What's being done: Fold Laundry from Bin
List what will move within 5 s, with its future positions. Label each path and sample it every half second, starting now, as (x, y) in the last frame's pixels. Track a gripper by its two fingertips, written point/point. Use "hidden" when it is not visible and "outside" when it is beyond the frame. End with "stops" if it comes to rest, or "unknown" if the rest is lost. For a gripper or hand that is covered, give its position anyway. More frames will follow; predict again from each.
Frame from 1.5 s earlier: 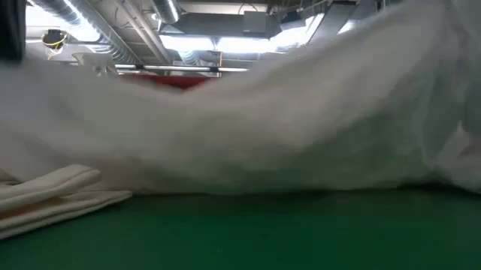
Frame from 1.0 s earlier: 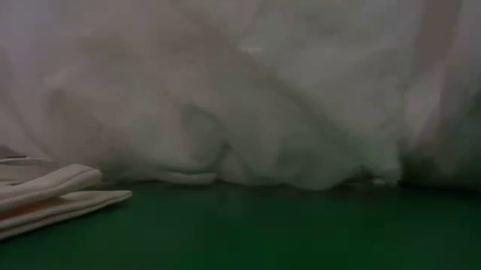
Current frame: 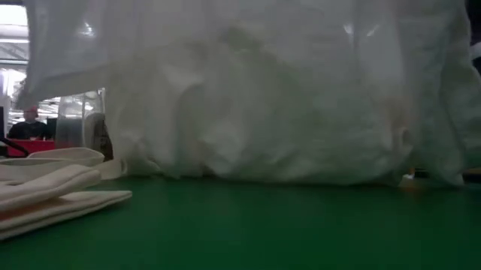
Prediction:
white shirt: (259, 83) (258, 81) (257, 80) (256, 79) (278, 90) (338, 101) stops
robot's left gripper: outside outside outside outside outside outside (190, 27)/(193, 20) (248, 89)/(252, 85) (283, 112)/(288, 114) (282, 129)/(289, 132) (267, 129)/(275, 134)

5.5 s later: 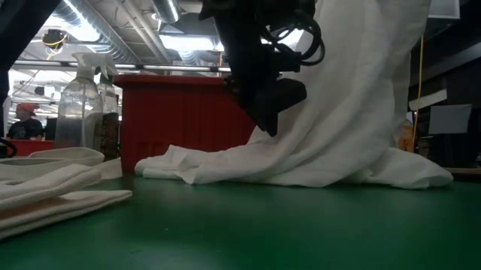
white shirt: (337, 101) (337, 101) (327, 100) (303, 94) (279, 87) (258, 83) (254, 83) (250, 83) (231, 85) (240, 92) (247, 97)
robot's left gripper: (266, 132)/(274, 137) (267, 137)/(268, 137) (234, 75)/(234, 75) outside outside outside outside outside outside outside outside

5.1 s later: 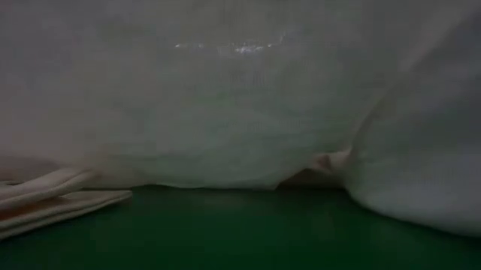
white shirt: (248, 97) (248, 100) (245, 115) (240, 135) stops
robot's left gripper: outside outside outside outside (23, 9)/outside (145, 53)/(146, 37) (93, 172)/(86, 172) (80, 180)/(71, 182) stops
robot's right gripper: outside outside outside outside outside outside/(460, 144) (452, 182)/(439, 183) outside outside/(479, 144) outside/(469, 143) outside

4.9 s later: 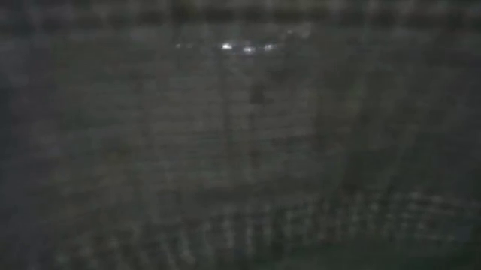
white shirt: (240, 135) (240, 135) (240, 135) (240, 135) (240, 135) (240, 135) (240, 135) (240, 136) (240, 139) (240, 143) (245, 154)
robot's left gripper: (81, 180)/(72, 182) outside (4, 154)/outside (292, 30)/(306, 9) outside (470, 33)/outside outside (442, 131)/(473, 126) (414, 165)/(429, 166) (399, 175)/(400, 176) (392, 117)/(392, 117)

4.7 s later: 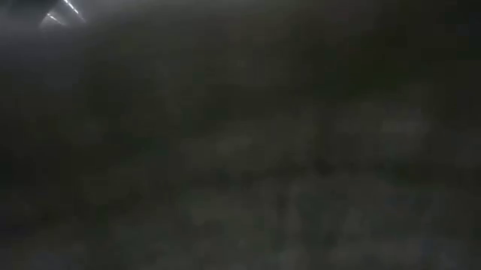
white shirt: (240, 143) (249, 164) (258, 185) (259, 188) (259, 189) (259, 189) (259, 189) (259, 189) (259, 189) (258, 192) (251, 192)
robot's left gripper: (399, 164)/(400, 164) (359, 96)/(359, 96) (283, 131)/(283, 131) (250, 141)/(250, 141) (254, 140)/(254, 140) (258, 139)/(258, 139) (260, 138)/(260, 138) (260, 138)/(260, 138) (260, 138)/(260, 138) (284, 106)/(292, 103) (184, 74)/(184, 60)
robot's right gripper: outside outside outside outside outside outside/(449, 127) outside/(443, 151) (468, 151)/(430, 144) (456, 154)/(454, 153) outside outside

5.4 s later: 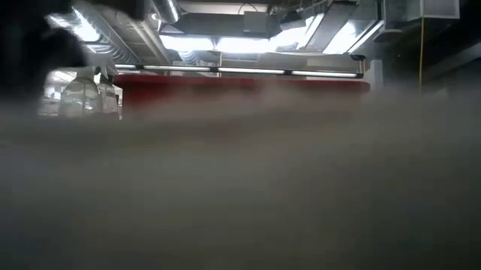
white shirt: (244, 184) (244, 173) (244, 173) (242, 198) stops
robot's left gripper: (3, 158)/outside outside outside outside outside outside stops

